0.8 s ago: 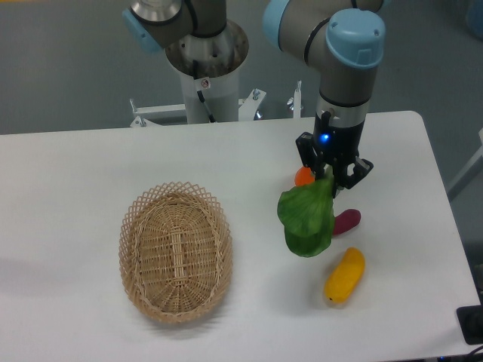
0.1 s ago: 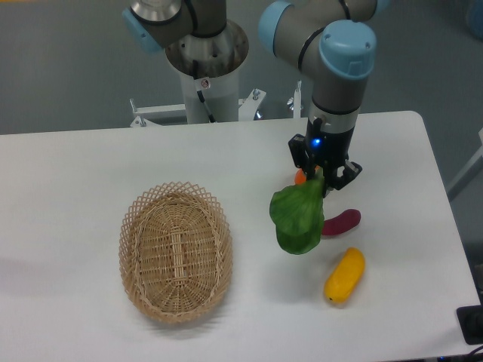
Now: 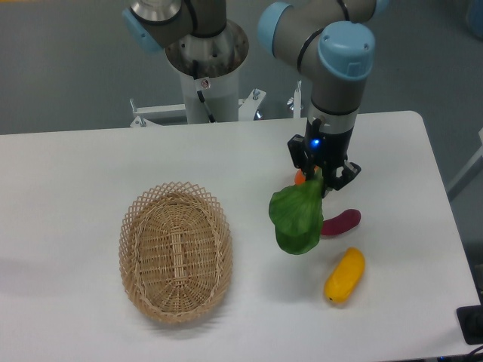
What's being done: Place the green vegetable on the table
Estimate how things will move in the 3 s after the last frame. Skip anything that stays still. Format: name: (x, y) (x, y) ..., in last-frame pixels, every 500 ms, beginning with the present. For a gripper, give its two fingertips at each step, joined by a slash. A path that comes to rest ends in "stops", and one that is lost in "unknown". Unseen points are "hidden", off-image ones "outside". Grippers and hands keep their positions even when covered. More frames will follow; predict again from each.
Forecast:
green leafy vegetable: (298, 212) (289, 227) (288, 241) (290, 247) stops
gripper: (322, 193)/(305, 183) (311, 203)/(295, 195) (305, 219)/(289, 214) (316, 223)/(283, 212) (334, 229)/(292, 218) (362, 226)/(315, 213) (380, 186)/(336, 167)

